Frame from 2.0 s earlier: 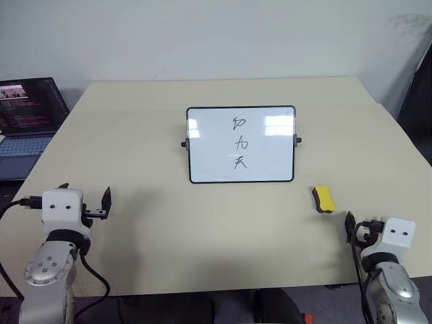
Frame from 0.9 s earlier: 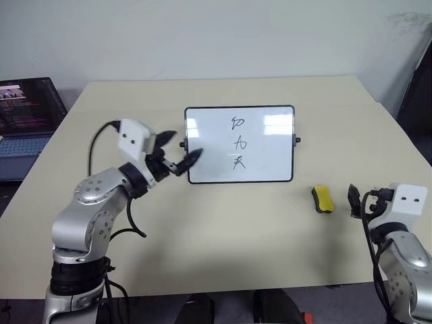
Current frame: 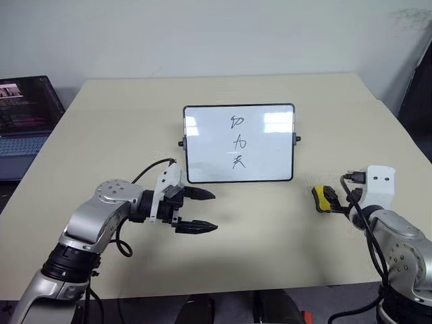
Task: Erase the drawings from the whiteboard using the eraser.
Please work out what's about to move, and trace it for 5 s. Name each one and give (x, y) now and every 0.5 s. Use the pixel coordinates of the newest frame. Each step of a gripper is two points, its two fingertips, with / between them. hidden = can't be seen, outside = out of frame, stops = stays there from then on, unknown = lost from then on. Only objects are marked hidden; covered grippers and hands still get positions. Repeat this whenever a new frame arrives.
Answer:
yellow and black eraser: (324, 199) (324, 199) (324, 199) (324, 199) (324, 199) (324, 199) (324, 199) (326, 198) (325, 190) (298, 133) (277, 116)
left gripper: (215, 197)/(218, 227) (215, 192)/(220, 221) (213, 187)/(219, 216) (212, 186)/(219, 214) (212, 185)/(219, 213) (212, 185)/(219, 213) (212, 184)/(219, 212) (211, 183)/(218, 212) (211, 182)/(218, 211) (206, 164)/(219, 189) (203, 158)/(220, 180)
right gripper: (325, 186)/(365, 188) (313, 188)/(352, 188) (306, 188)/(345, 188) (308, 190)/(346, 190) (311, 191)/(343, 190) (314, 190)/(340, 190) (314, 190)/(339, 189) (315, 190)/(335, 188) (315, 182)/(333, 180) (287, 130)/(305, 125) (265, 114)/(283, 108)

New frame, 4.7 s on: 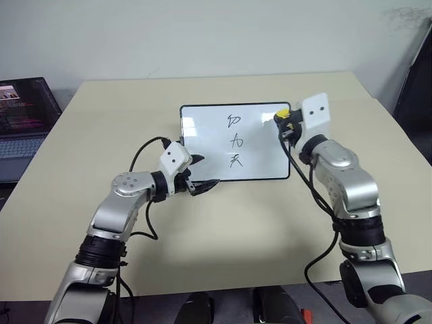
yellow and black eraser: (286, 120) (270, 114) (254, 107) (239, 102) (234, 111) (229, 120) (226, 117) (234, 115) (235, 124) (226, 123) (228, 116)
left gripper: (205, 157)/(220, 180) (202, 158)/(220, 179) (200, 158)/(220, 178) (198, 157)/(219, 176) (197, 154)/(218, 172) (195, 150)/(218, 169) (195, 147)/(219, 166) stops
right gripper: (275, 117)/(293, 112) (259, 111)/(277, 106) (243, 105)/(260, 99) (228, 101)/(245, 94) (224, 111)/(240, 104) (219, 121)/(234, 113) (216, 117)/(232, 110) (223, 114)/(239, 107) (226, 125)/(241, 117) (216, 123)/(231, 116) (218, 116)/(233, 109)

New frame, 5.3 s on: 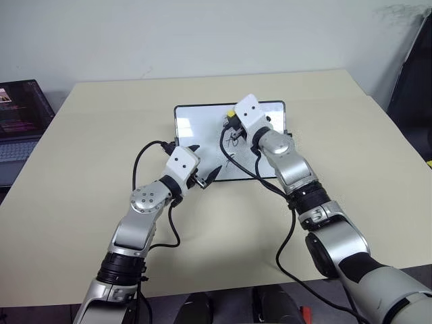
yellow and black eraser: (237, 119) (229, 127) (223, 130) (244, 124) (237, 128) (227, 129) (236, 139) (249, 149) (259, 158) (255, 153) (249, 131)
left gripper: (200, 146)/(222, 165) (198, 148)/(221, 167) (198, 148)/(221, 167) (202, 146)/(225, 166) (204, 146)/(226, 167) (201, 150)/(223, 170) (202, 152)/(224, 172) (204, 153)/(226, 174) stops
right gripper: (227, 120)/(242, 113) (219, 128)/(234, 120) (213, 130)/(228, 123) (235, 124)/(250, 117) (227, 128)/(242, 121) (218, 130)/(233, 122) (226, 139)/(241, 132) (238, 150)/(254, 143) (248, 158)/(265, 151) (244, 153)/(260, 146) (239, 131)/(255, 124)

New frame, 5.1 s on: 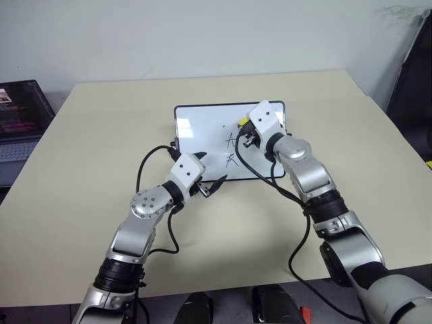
yellow and black eraser: (248, 126) (239, 138) (230, 150) (238, 141) (241, 134) (233, 147) (238, 137) (244, 133) (243, 146) (242, 152) (232, 140)
right gripper: (238, 126)/(254, 119) (228, 138)/(244, 130) (220, 150)/(235, 143) (227, 141)/(243, 134) (231, 133)/(247, 127) (223, 146)/(238, 139) (228, 136)/(243, 130) (234, 132)/(249, 125) (232, 145)/(248, 139) (232, 152)/(247, 145) (222, 140)/(237, 133)

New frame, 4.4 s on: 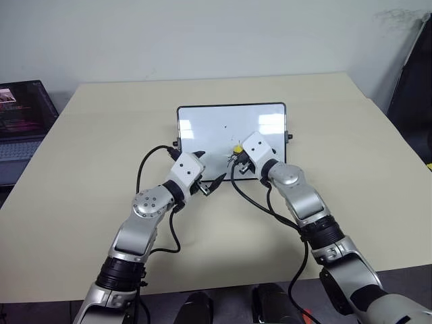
yellow and black eraser: (244, 155) (234, 143) (224, 131) (220, 128) (227, 140) (239, 146) (250, 153) (243, 133) (221, 130) (228, 133) (235, 136)
right gripper: (234, 154)/(249, 147) (224, 142)/(239, 135) (214, 131)/(229, 123) (211, 128)/(225, 121) (218, 140)/(232, 133) (230, 146)/(244, 139) (242, 153)/(256, 145) (234, 133)/(248, 126) (213, 130)/(227, 123) (219, 133)/(234, 126) (226, 136)/(240, 129)

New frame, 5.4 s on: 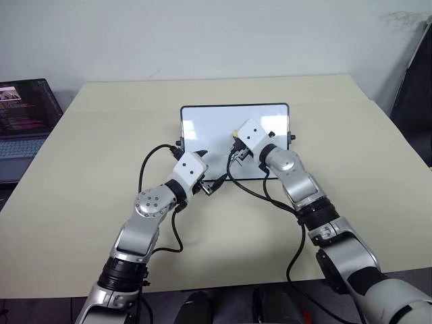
yellow and black eraser: (242, 138) (249, 144) (267, 173) (267, 165) (234, 136) (230, 146) (241, 162) (256, 177) (242, 153) (237, 146) (251, 163)
left gripper: (207, 151)/(228, 173) (209, 152)/(229, 173) (203, 172)/(223, 192) (201, 169)/(223, 190) (200, 165)/(223, 185) stops
right gripper: (234, 138)/(248, 132) (237, 143)/(254, 136) (254, 171)/(271, 165) (255, 163)/(272, 157) (223, 134)/(240, 128) (221, 146)/(236, 139) (231, 163)/(246, 155) (247, 178)/(261, 170) (233, 153)/(248, 146) (228, 146)/(242, 139) (242, 163)/(256, 156)

